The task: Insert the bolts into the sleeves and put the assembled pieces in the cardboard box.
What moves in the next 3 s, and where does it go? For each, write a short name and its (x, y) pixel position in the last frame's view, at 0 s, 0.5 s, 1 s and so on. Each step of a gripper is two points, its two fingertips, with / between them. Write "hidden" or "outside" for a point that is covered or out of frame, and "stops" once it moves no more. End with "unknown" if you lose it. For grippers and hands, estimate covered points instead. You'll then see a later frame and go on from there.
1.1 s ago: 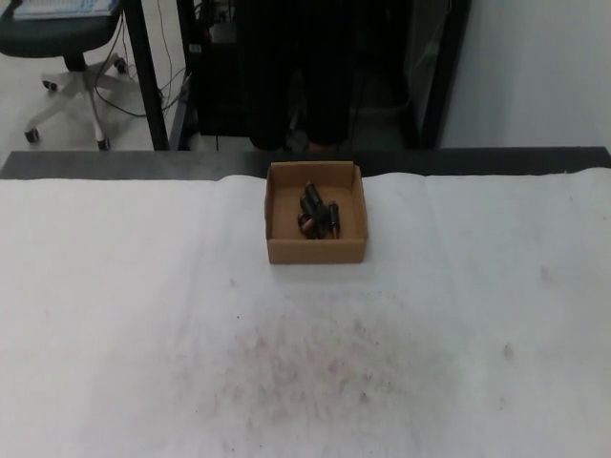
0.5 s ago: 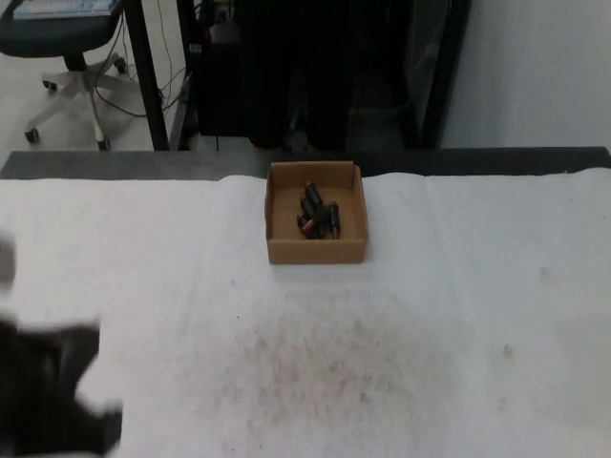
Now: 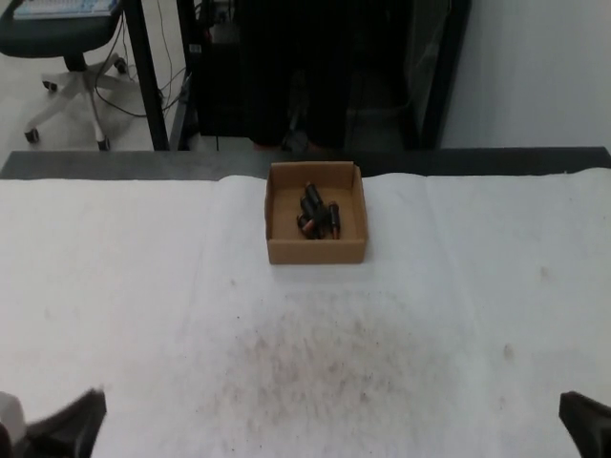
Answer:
left gripper: (101, 389)/(132, 456) (104, 419)/(134, 456) (104, 428)/(134, 456) (103, 436)/(134, 456) stops
right gripper: (564, 393)/(539, 456) (565, 421)/(539, 456) (564, 426)/(539, 456) (563, 430)/(538, 456) stops

